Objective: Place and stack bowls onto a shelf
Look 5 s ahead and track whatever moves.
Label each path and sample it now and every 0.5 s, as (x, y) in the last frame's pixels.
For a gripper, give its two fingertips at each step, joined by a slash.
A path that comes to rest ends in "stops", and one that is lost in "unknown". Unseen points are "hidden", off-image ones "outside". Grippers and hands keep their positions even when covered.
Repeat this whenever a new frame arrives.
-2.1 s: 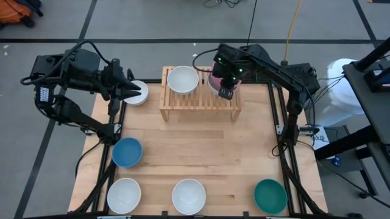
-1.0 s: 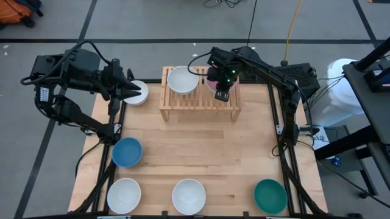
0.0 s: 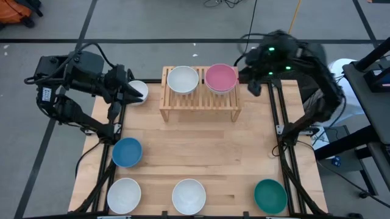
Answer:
white bowl: (189, 196) (189, 196) (189, 196) (189, 196) (189, 196) (189, 196) (189, 196) (189, 196) (189, 196) (188, 195) (190, 187)
robot's left gripper: (144, 97)/(144, 101) (151, 108)/(151, 108) (154, 106)/(155, 110) (165, 140)/(165, 145) (181, 167)/(183, 170) (183, 178)/(184, 182) (184, 178)/(186, 182) (183, 178)/(184, 182) (183, 178)/(184, 182) (183, 179)/(184, 183) (185, 176)/(185, 176)
robot's right gripper: (238, 79)/(240, 74) (250, 74)/(252, 68) (251, 74)/(252, 68) (251, 74)/(252, 68) (254, 74)/(255, 68) (262, 73)/(263, 67) stops

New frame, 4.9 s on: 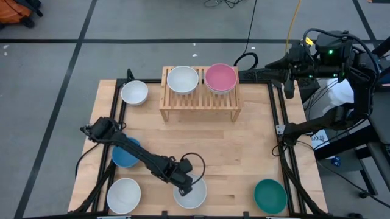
white bowl: (190, 191) (187, 168) (174, 117) (168, 81) (175, 79) (181, 78) stops
robot's left gripper: (185, 177)/(185, 178) (179, 155)/(179, 155) (165, 104)/(166, 104) (159, 71)/(159, 71) (169, 67)/(169, 67) (172, 70)/(173, 70) (175, 67)/(176, 67) (173, 64)/(174, 65) (173, 64)/(175, 65) (175, 67)/(176, 68) (175, 68)/(176, 68)

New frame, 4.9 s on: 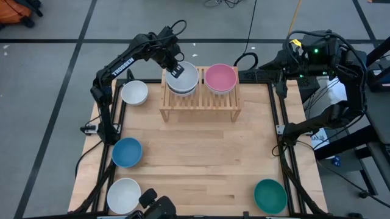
robot's left gripper: (175, 68)/(176, 68) (176, 69)/(178, 70) (174, 63)/(176, 65) (176, 60)/(176, 60) (178, 62)/(178, 62) (179, 65)/(179, 65) (177, 64)/(177, 64) (176, 67)/(176, 67) (175, 56)/(175, 56) (158, 64)/(158, 64) (156, 83)/(156, 83)
robot's right gripper: (258, 75)/(259, 69) (258, 75)/(259, 69) (258, 75)/(259, 69) (258, 75)/(259, 69) (258, 75)/(259, 69) (258, 75)/(259, 69) (258, 75)/(259, 69) (258, 75)/(259, 69) (258, 75)/(259, 69) (261, 81)/(262, 76) (263, 110)/(262, 106)

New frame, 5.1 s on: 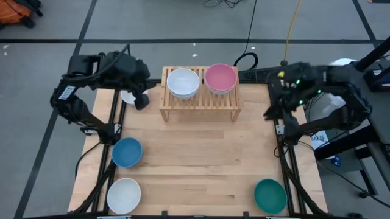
green bowl: (270, 196) (270, 196) (270, 196) (270, 196) (270, 196) (272, 198) (273, 199) (272, 198) (261, 194) (245, 164) (229, 115)
robot's left gripper: (156, 85)/(156, 85) (147, 88)/(147, 88) (144, 91)/(144, 91) stops
robot's right gripper: (264, 119)/(263, 116) (268, 145)/(268, 145) (266, 166)/(268, 164) (260, 171)/(260, 169) (260, 183)/(260, 181) (260, 185)/(260, 183) (262, 186)/(260, 184) (263, 188)/(262, 187) (252, 184)/(252, 184) (243, 150)/(243, 150) (235, 98)/(235, 98)

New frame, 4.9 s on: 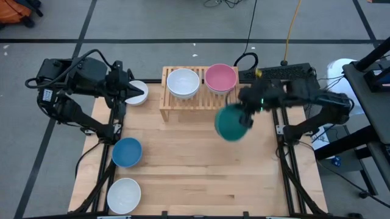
green bowl: (232, 123) (220, 90) (215, 77) (219, 76) (223, 76) (222, 75) (220, 76) (220, 77) stops
robot's left gripper: (144, 93)/(144, 93) (144, 93)/(144, 93) (144, 93)/(144, 93) (144, 93)/(144, 93) (144, 93)/(144, 93) (144, 93)/(144, 93) (144, 93)/(144, 93) (155, 81)/(155, 82) (196, 51)/(196, 51) (228, 42)/(228, 42) (231, 47)/(231, 47)
robot's right gripper: (235, 108)/(235, 108) (222, 71)/(222, 71) (219, 58)/(219, 58) (226, 56)/(226, 56) (228, 61)/(228, 61) (226, 68)/(226, 68) (226, 68)/(227, 65) (232, 66)/(233, 62) (251, 63)/(252, 59) (261, 65)/(261, 65) (262, 67)/(262, 66)

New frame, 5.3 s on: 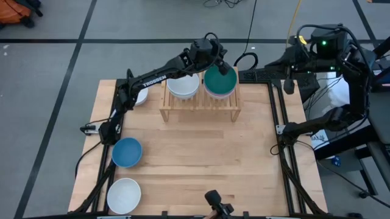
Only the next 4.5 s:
robot's left gripper: (227, 50)/(227, 50) (225, 54)/(225, 54) (224, 55)/(225, 55) (224, 56)/(224, 57) (224, 57)/(225, 58) (199, 46)/(199, 46) (161, 59)/(163, 62) (154, 95)/(156, 99) (139, 121)/(139, 125) (127, 141)/(130, 143)

